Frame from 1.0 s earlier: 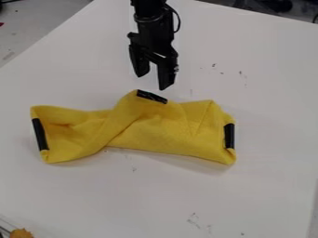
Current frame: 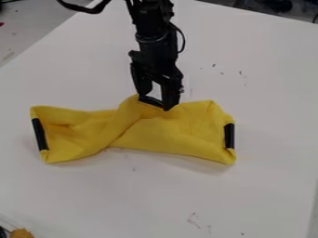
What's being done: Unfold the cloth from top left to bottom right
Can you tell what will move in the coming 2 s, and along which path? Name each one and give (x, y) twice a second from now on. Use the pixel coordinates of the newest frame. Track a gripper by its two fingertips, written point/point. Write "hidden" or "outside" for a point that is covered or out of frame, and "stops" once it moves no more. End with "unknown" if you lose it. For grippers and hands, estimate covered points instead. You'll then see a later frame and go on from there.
yellow cloth with black tape: (133, 130) (133, 131) (133, 130) (132, 134) (132, 141)
black robot gripper: (144, 95)/(167, 110) (148, 104)/(161, 113) (151, 98)/(161, 107) (146, 124)/(155, 133) (134, 164)/(145, 174)

